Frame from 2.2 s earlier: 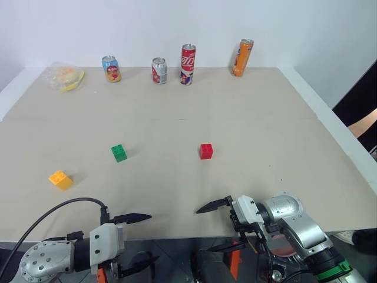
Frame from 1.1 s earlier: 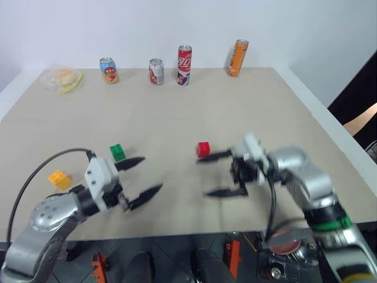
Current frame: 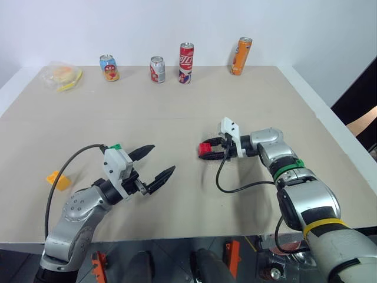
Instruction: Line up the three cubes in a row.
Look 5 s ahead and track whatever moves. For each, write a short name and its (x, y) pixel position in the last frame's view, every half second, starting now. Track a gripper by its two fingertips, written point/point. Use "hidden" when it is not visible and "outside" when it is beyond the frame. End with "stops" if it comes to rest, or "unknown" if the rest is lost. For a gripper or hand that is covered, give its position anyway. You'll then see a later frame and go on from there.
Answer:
red cube: (206, 151) (209, 160) (215, 173) (219, 184) stops
green cube: (117, 153) (117, 153) (117, 153) (117, 153) (117, 153) hidden (119, 153) (126, 153) (143, 162) (170, 183) (178, 187)
left gripper: (155, 146)/(176, 166) (161, 152)/(177, 176) (167, 161)/(177, 189) (172, 168)/(178, 199) (166, 161)/(173, 191) (138, 142)/(147, 168) (115, 134)/(123, 154) (126, 142)/(132, 158) (146, 157)/(150, 170) (173, 177)/(176, 191) (180, 181)/(183, 195)
right gripper: (202, 143)/(198, 156) (205, 152)/(203, 164) (209, 165)/(210, 179) (212, 176)/(215, 191) (209, 168)/(211, 189) (193, 147)/(195, 176) (179, 137)/(177, 165) (185, 137)/(183, 165) (196, 142)/(194, 170) (210, 154)/(211, 183) (213, 157)/(214, 186)

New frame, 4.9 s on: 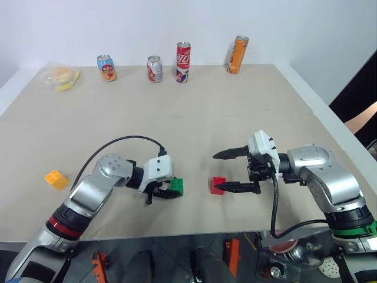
yellow cube: (58, 180) (58, 180) (58, 180) hidden (58, 180) (54, 181) (62, 181) (123, 177) (151, 186) (150, 190) (151, 192)
left gripper: (179, 181)/(181, 195) (183, 181)/(187, 196) (176, 172)/(181, 195) (124, 146)/(139, 167) (54, 158)/(74, 173) (41, 171)/(58, 182) (62, 176)/(73, 185) (125, 171)/(131, 184) (154, 177)/(157, 193) (153, 183)/(156, 199) (158, 170)/(162, 192)
right gripper: (213, 157)/(214, 186) (213, 157)/(214, 186) (209, 152)/(210, 182) (189, 133)/(190, 166) (167, 140)/(171, 174) (161, 146)/(165, 180) (166, 146)/(170, 179) (187, 147)/(189, 179) (205, 152)/(205, 182) (204, 152)/(203, 183) (204, 157)/(204, 189)

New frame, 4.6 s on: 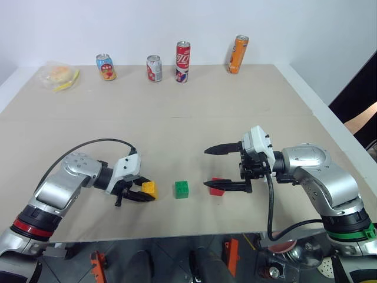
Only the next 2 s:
left gripper: (153, 183)/(156, 199) (159, 167)/(164, 190) (165, 152)/(173, 182) (160, 186)/(164, 221) (155, 212)/(155, 251)
right gripper: (203, 152)/(203, 183) (204, 158)/(205, 191) (205, 164)/(206, 198) (203, 192)/(206, 230) (202, 209)/(207, 249)

